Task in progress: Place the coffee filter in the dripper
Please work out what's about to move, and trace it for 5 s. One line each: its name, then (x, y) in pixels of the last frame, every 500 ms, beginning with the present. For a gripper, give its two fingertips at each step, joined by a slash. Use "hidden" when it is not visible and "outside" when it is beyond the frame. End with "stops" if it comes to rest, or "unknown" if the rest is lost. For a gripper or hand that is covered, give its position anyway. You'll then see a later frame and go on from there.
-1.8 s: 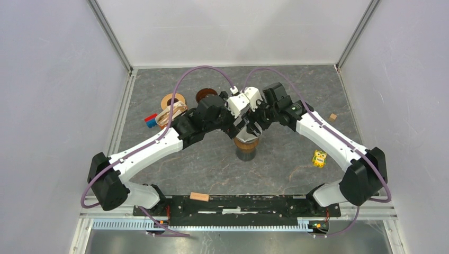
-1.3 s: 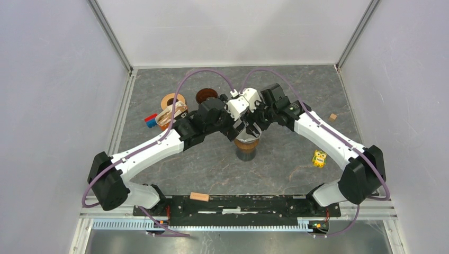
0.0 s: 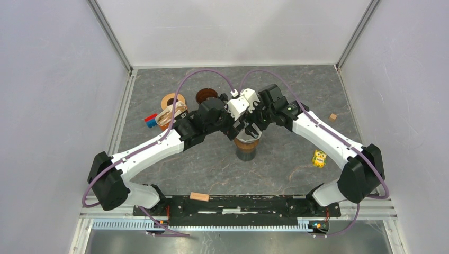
white paper coffee filter: (248, 133) (248, 132) (248, 131) (247, 129) (247, 128) (247, 128) (247, 128) (242, 129) (233, 128) (218, 126) (209, 126)
glass carafe with wood-collared dripper: (246, 145) (246, 145) (246, 145) (246, 145) (246, 145) (246, 145) (246, 145) (242, 145) (234, 144) (220, 142) (212, 141)
robot's left gripper: (229, 110)/(242, 126) (229, 109)/(242, 125) (230, 106)/(243, 123) (221, 84)/(237, 99) (215, 81)/(232, 94) (216, 84)/(232, 97) (216, 85)/(233, 98) (213, 84)/(230, 97) (196, 79)/(216, 87) (182, 72)/(203, 77) (189, 75)/(207, 80)
robot's right gripper: (246, 132)/(256, 118) (246, 128)/(257, 113) (251, 123)/(261, 107) (263, 137)/(273, 118) (258, 156)/(266, 139) (252, 155)/(260, 138) (246, 154)/(253, 138) (242, 152)/(247, 139) (233, 152)/(238, 138) (216, 149)/(221, 136) (215, 152)/(221, 135)

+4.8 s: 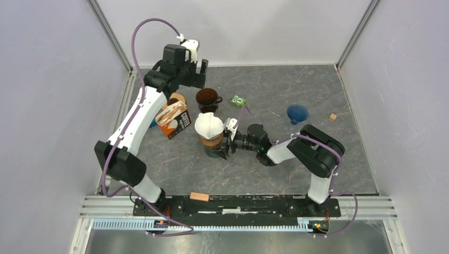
dark brown dripper: (208, 100) (208, 100) (208, 100) (208, 100) (208, 100) (210, 94) (221, 80) (256, 102) (267, 125) (264, 130) (265, 132)
robot's left gripper: (185, 75)/(204, 80) (200, 79)/(213, 86) (208, 90)/(218, 96) (214, 98)/(222, 104) (214, 98)/(218, 102) (215, 96)/(215, 96) (222, 72)/(222, 72) (265, 104)/(265, 104) (273, 125)/(273, 125) (270, 132)/(270, 132) (271, 137)/(272, 139)
robot's right gripper: (211, 150)/(217, 135) (228, 151)/(235, 133) (246, 149)/(254, 131) (250, 148)/(258, 131) (250, 148)/(259, 131) (251, 148)/(259, 131) (261, 136)/(273, 120) (306, 113)/(327, 106) (317, 119)/(338, 115) (315, 121)/(335, 116) (313, 121)/(332, 116)

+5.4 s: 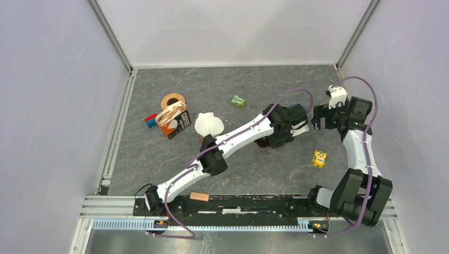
robot's left gripper: (268, 136)/(273, 146) (261, 101)/(272, 118) (192, 67)/(207, 74) (166, 73)/(182, 76) (163, 83)/(176, 84) (189, 70)/(202, 74) (183, 45)/(199, 51) (186, 63)/(204, 69) (178, 67)/(195, 68) (178, 82)/(194, 82) (169, 78)/(186, 80)
robot's right gripper: (313, 121)/(331, 116) (309, 119)/(327, 114) (296, 124)/(313, 116) (294, 126)/(311, 117) (293, 126)/(309, 117) (291, 128)/(306, 118) (290, 127)/(305, 118) stops

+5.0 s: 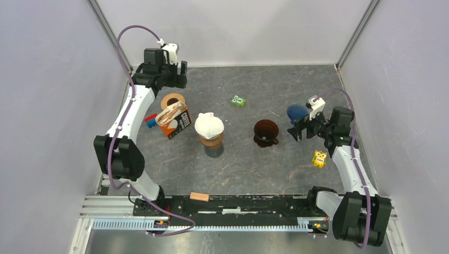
wooden ring holder: (173, 103) (173, 103) (173, 103) (173, 103) (173, 103) (173, 103) (173, 103) (175, 100) (183, 80) (227, 90) (250, 98)
orange and black coffee filter box: (174, 120) (174, 120) (173, 122) (170, 127) (168, 130) stops
robot's left gripper: (169, 78)/(186, 81) (173, 90)/(189, 92) (175, 101)/(190, 103) (172, 109)/(186, 111) (168, 98)/(182, 101) (174, 102)/(188, 105) (175, 105)/(188, 108) (178, 104)/(185, 106) (183, 85)/(190, 87) (237, 81)/(243, 88) (265, 110)/(269, 118)
robot's right gripper: (288, 129)/(303, 120) (288, 130)/(302, 121) (287, 131)/(302, 121) (287, 131)/(301, 121) (286, 133)/(299, 122) (285, 134)/(299, 124) (285, 135)/(298, 125) (285, 135)/(298, 125) (285, 135)/(299, 125) (297, 127)/(312, 120) (299, 127)/(316, 120)

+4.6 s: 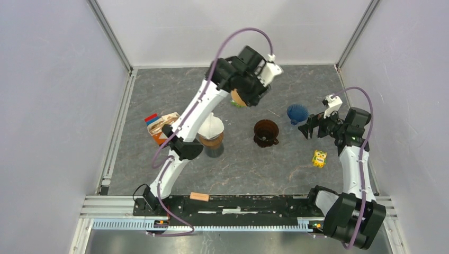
wooden ring holder: (243, 96) (252, 99) (261, 101) (263, 105) (258, 108) (254, 112) (251, 115) (253, 117) (261, 120) (265, 123) (265, 126)
robot's left gripper: (250, 95)/(256, 103) (266, 112)/(270, 120) (273, 107)/(278, 115) (269, 95)/(275, 103) (264, 101)/(270, 108) (260, 114)/(266, 120) (256, 115)/(262, 120) (258, 122)/(264, 128) (267, 123)/(273, 130) (270, 125)/(276, 132) (270, 130)/(275, 136)

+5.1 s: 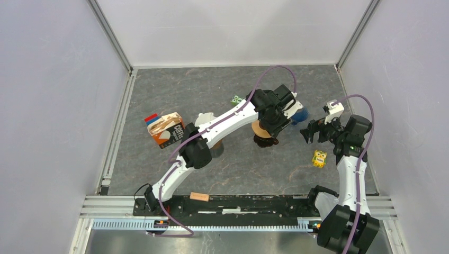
robot's left gripper: (270, 130)/(275, 136) (269, 133)/(274, 139) (270, 135)/(275, 141) (270, 134)/(275, 141) (270, 135)/(274, 142) (268, 134)/(275, 144) (267, 126)/(276, 139) (248, 124)/(258, 139) (229, 96)/(244, 110) stops
robot's right gripper: (301, 130)/(318, 123) (301, 130)/(318, 123) (301, 130)/(318, 123) (302, 130)/(319, 123) (302, 130)/(319, 123) (301, 130)/(318, 123) (301, 130)/(318, 123) (304, 125)/(322, 119) (301, 114)/(318, 108) (303, 114)/(314, 112) (303, 113)/(307, 112)

